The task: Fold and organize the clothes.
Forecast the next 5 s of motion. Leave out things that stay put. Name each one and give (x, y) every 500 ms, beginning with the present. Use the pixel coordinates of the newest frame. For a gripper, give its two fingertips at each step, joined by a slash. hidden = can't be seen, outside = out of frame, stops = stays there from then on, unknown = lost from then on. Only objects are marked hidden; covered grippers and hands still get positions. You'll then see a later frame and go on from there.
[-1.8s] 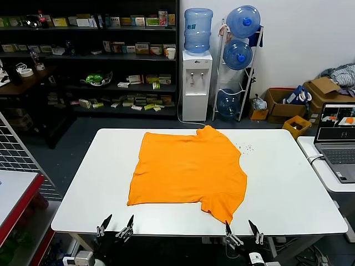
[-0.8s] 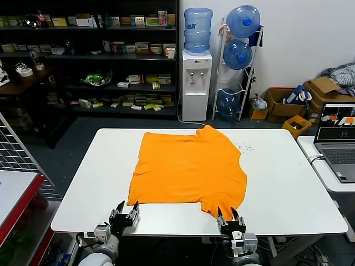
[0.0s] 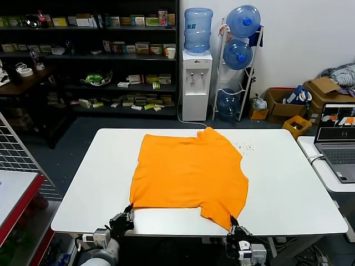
orange T-shirt: (192, 175) (196, 183) (196, 181) (195, 174) (196, 173) (196, 173) (196, 174) (196, 174) (196, 185) (197, 193) (197, 193)
robot's left gripper: (131, 203)/(132, 203) (133, 216)/(134, 216) (134, 195)/(135, 195) (138, 180)/(139, 180) (132, 178)/(141, 178) (129, 192)/(149, 192) (129, 195)/(143, 195) (137, 196)/(140, 196) (133, 207)/(134, 207) (127, 208)/(140, 208) (129, 167)/(148, 167)
robot's right gripper: (235, 220)/(233, 220) (249, 227)/(247, 227) (251, 196)/(249, 195) (241, 174)/(240, 174) (242, 171)/(231, 172) (261, 190)/(241, 190) (257, 197)/(243, 196) (257, 198)/(254, 198) (265, 219)/(263, 219) (275, 205)/(261, 205) (250, 153)/(232, 152)

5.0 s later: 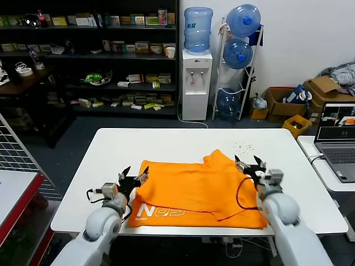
orange T-shirt: (197, 193) (197, 193) (197, 193) (197, 193) (197, 192) (197, 198) (197, 202) (197, 205) (197, 205) (197, 205) (188, 203)
robot's left gripper: (129, 167)/(148, 167) (131, 162)/(148, 162) (138, 162)/(149, 162) (145, 163)/(147, 163) (141, 162)/(143, 162) (147, 167)/(148, 167) (145, 178)/(146, 178) (137, 186)/(146, 188) (130, 194)/(149, 197) (135, 199)/(144, 200) (136, 195)/(138, 196)
robot's right gripper: (250, 153)/(232, 152) (233, 152)/(216, 152) (227, 158)/(215, 158) (222, 158)/(220, 158) (228, 159)/(227, 159) (237, 170)/(236, 170) (242, 182)/(241, 182) (249, 190)/(239, 191) (261, 194)/(240, 195) stops

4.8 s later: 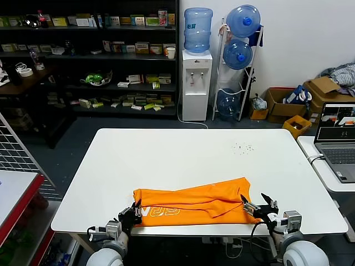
orange T-shirt: (195, 204) (177, 202) (129, 200) (143, 200) (152, 199) (155, 200) (155, 200) (155, 200) (155, 200) (154, 200) (139, 198)
robot's left gripper: (138, 198)/(140, 199) (122, 191)/(124, 191) (74, 183)/(75, 183) (111, 186)/(113, 186) (151, 184)/(153, 183) (166, 182)/(173, 180) (135, 187)/(154, 185) (114, 195)/(133, 196) (121, 195)/(131, 195) (127, 194)/(129, 194) (120, 183)/(121, 183)
robot's right gripper: (262, 195)/(242, 196) (261, 194)/(241, 194) (258, 194)/(238, 194) (258, 197)/(238, 197) (256, 199)/(235, 199) (255, 199)/(234, 199) stops

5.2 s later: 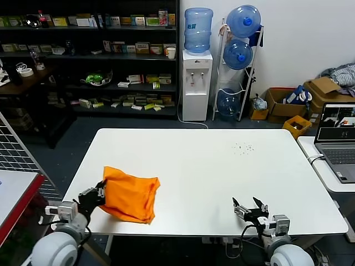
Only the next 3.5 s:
orange T-shirt: (130, 196) (89, 189) (117, 191) (149, 194) (184, 195) (194, 196) stops
robot's left gripper: (108, 180)/(110, 180) (64, 172)/(66, 172) (95, 174)/(97, 174) (179, 182)/(181, 182) (211, 183)/(213, 183) (209, 175)/(220, 175) (146, 192)/(168, 194) (120, 203)/(144, 206)
robot's right gripper: (254, 199)/(233, 199) (258, 199)/(237, 199) (262, 202)/(241, 201) (267, 206)/(245, 204) (270, 205)/(247, 204) (271, 199)/(248, 201) (269, 195)/(247, 199) (280, 199)/(256, 203)

